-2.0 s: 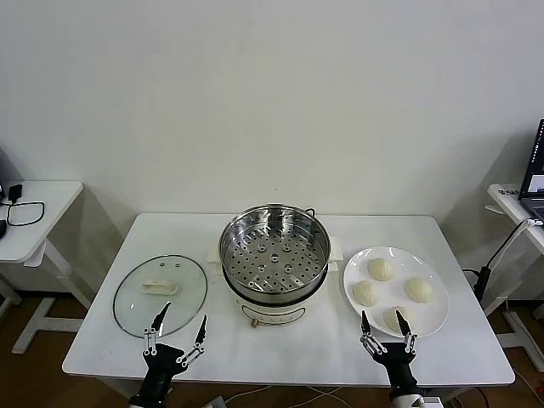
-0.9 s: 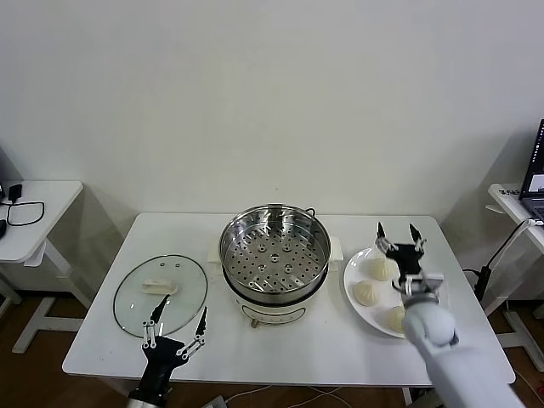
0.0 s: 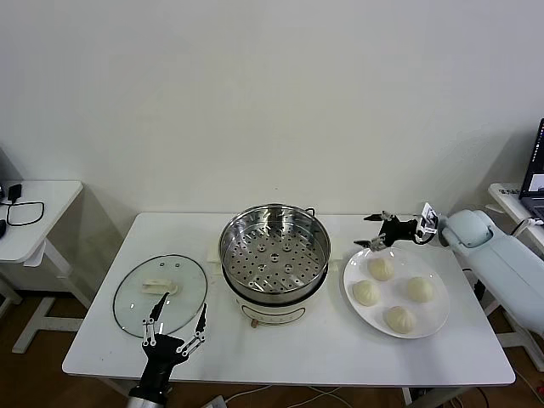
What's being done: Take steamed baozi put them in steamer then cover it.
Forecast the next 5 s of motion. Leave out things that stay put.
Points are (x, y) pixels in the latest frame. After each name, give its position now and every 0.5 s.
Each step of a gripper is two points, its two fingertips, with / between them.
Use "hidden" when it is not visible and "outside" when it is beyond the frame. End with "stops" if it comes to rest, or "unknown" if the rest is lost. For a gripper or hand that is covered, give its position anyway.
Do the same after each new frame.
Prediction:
white baozi: (380, 269) (380, 269) (380, 269) (380, 269) (380, 269) (375, 259) (353, 217) (321, 224) (290, 232) (271, 236) (270, 236)
robot's left gripper: (166, 293)/(205, 304) (164, 293)/(204, 304) (164, 294)/(204, 304) (163, 294)/(203, 304) (161, 294)/(201, 303) (160, 290)/(200, 300) (162, 289)/(203, 299) (161, 287)/(202, 297) (157, 286)/(198, 295) stops
robot's right gripper: (367, 226)/(362, 252) (378, 239)/(383, 266) (380, 246)/(388, 272) (381, 253)/(388, 279) (381, 258)/(388, 281) (378, 247)/(386, 267) (333, 199)/(350, 217) (283, 210)/(307, 217) (265, 229)/(288, 233) (259, 232)/(289, 236) (294, 204)/(321, 223)

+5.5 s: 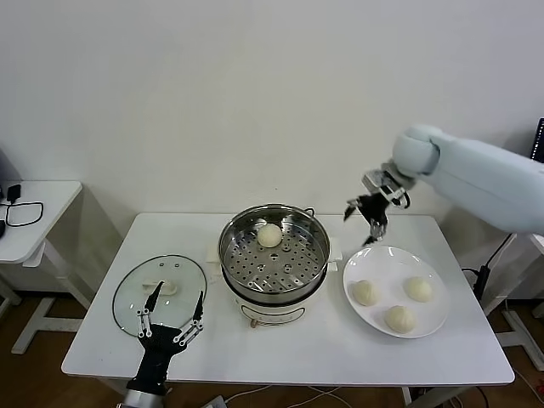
white baozi: (366, 292) (366, 292) (366, 292) (366, 292) (370, 284) (355, 238) (307, 229) (265, 244) (249, 260) stops
robot's right gripper: (355, 232)/(371, 259) (365, 268)/(378, 295) (363, 277)/(374, 304) (363, 282)/(372, 305) (368, 271)/(377, 293) (349, 219)/(360, 240) (294, 215)/(304, 236) (257, 238)/(265, 259) (246, 251)/(254, 272) (246, 246)/(256, 275) (295, 221)/(309, 250)

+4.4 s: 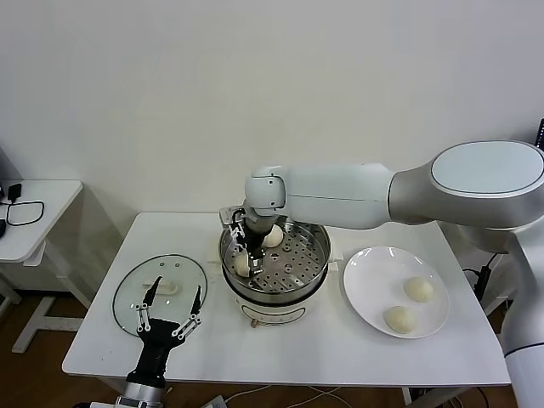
white baozi: (400, 320) (400, 320) (400, 320) (400, 320) (400, 320) (400, 320) (398, 319) (386, 296) (346, 239) (303, 245) (288, 269)
robot's right gripper: (244, 248)/(255, 277) (278, 223)/(290, 253) (362, 236)/(379, 265) (389, 283)/(407, 312) (393, 298)/(410, 327) (394, 304)/(410, 332) (395, 310)/(407, 332) (385, 282)/(398, 303) (335, 222)/(355, 239) (286, 246)/(312, 251) (276, 276)/(301, 273)

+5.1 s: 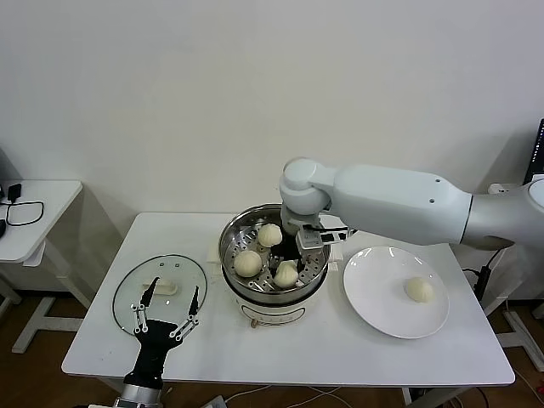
white baozi: (418, 289) (418, 289) (418, 289) (418, 289) (418, 289) (418, 289) (418, 289) (418, 287) (407, 272) (357, 242) (316, 228)
robot's right gripper: (275, 278)/(301, 275) (272, 281)/(303, 275) (276, 259)/(310, 259) (345, 218)/(370, 243) (407, 245)/(422, 273) (420, 270)/(433, 297) (416, 276)/(428, 303) (416, 278)/(425, 300) (409, 260)/(419, 281) (356, 216)/(367, 237) (310, 220)/(321, 240)

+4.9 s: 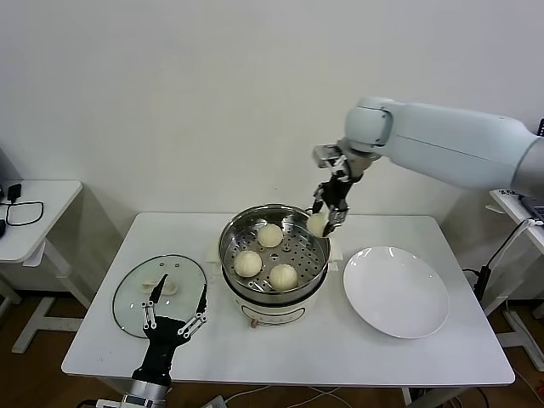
white baozi: (320, 224) (299, 241) (301, 249) stops
robot's left gripper: (164, 275)/(205, 285) (161, 275)/(203, 285) (160, 275)/(201, 285) (158, 275)/(200, 284) (155, 269)/(196, 279) (151, 260)/(188, 274) (151, 265)/(174, 283) (149, 279)/(160, 296) (148, 276)/(156, 294) (150, 270)/(157, 288) (156, 264)/(162, 282)
robot's right gripper: (317, 217)/(327, 237) (297, 233)/(308, 253) (299, 241)/(308, 260) (298, 236)/(310, 262) (283, 209)/(291, 239) (307, 134)/(285, 163) (378, 159)/(344, 168) (409, 217)/(375, 217) (409, 245)/(376, 243) (408, 254)/(375, 252) (410, 258)/(377, 256)

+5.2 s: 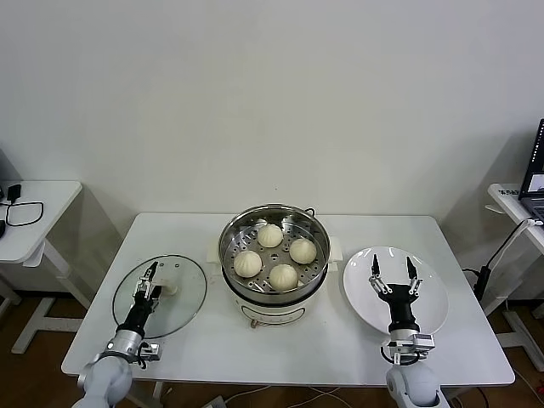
glass lid with white handle: (160, 296) (160, 296) (158, 295) (151, 284) (158, 249) (219, 238) (259, 242) (272, 244) (277, 246) stops
robot's left gripper: (157, 261)/(163, 279) (159, 264)/(163, 277) (161, 270)/(162, 273) (150, 261)/(152, 263) (142, 215)/(145, 218) (208, 202)/(211, 205) (256, 207)/(258, 210) (276, 209)/(277, 213) (281, 211)/(281, 215) stops

